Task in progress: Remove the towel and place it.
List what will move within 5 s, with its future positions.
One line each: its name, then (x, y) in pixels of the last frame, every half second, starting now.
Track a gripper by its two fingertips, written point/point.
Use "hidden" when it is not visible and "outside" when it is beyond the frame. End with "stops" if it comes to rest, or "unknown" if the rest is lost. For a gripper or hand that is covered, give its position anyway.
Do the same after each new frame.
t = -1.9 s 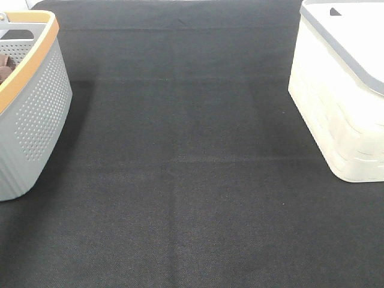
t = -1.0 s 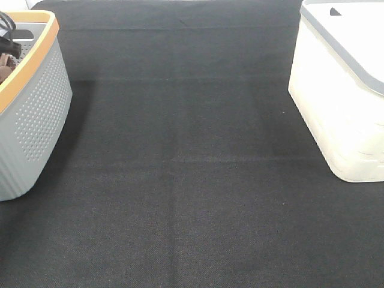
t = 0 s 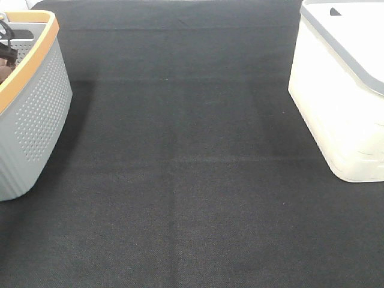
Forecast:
brown towel: (4, 71) (4, 71) (4, 71) (4, 71) (4, 71) (3, 70) (3, 63) (9, 41) (24, 28) (85, 21) (151, 31)

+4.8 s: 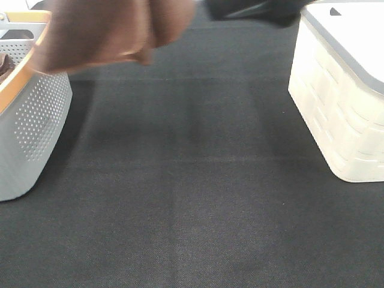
brown towel: (113, 21) (208, 46) (210, 48) (205, 47) (196, 47) (198, 45) (199, 45) (189, 44) (186, 45) (193, 51) (193, 58)
right gripper: (210, 12)/(240, 5) (188, 24)/(220, 14) (179, 30)/(211, 19) (171, 35)/(203, 23) (167, 33)/(199, 22) (158, 42)/(188, 28) (159, 43)/(188, 29) (160, 61)/(184, 46) (165, 63)/(180, 52) (184, 60)/(190, 57) (191, 67)/(196, 64)

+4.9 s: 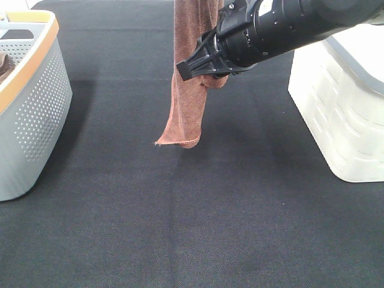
brown towel: (193, 58) (192, 61) (191, 63) (187, 62) (182, 59) (179, 69) (189, 74) (198, 50) (198, 41) (194, 63) (194, 91)
right gripper: (191, 66)/(196, 63) (193, 72)/(198, 69) (195, 76)/(200, 73) (199, 76)/(204, 73) (203, 75)/(208, 72) (213, 76)/(218, 74) (236, 55)/(241, 52) outside outside (245, 47)/(250, 47) (258, 94)/(263, 95)

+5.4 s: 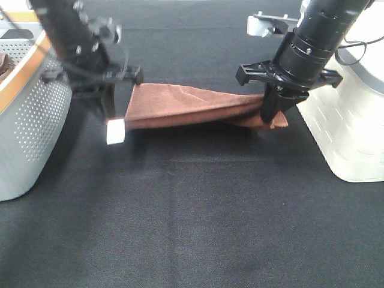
brown towel: (197, 107) (191, 128) (193, 138) (195, 144) (197, 149) (198, 154) stops
left gripper: (108, 119)/(113, 118) (97, 161)/(103, 160) (73, 170)/(79, 170) (65, 129)/(78, 129) (58, 80)/(79, 81) (53, 41)/(80, 42) outside outside outside outside outside
right gripper: (263, 121)/(268, 122) (267, 156)/(272, 157) (280, 163)/(285, 164) (287, 146)/(304, 146) (293, 125)/(323, 126) (313, 102)/(348, 104) (366, 81)/(383, 83) outside outside outside outside

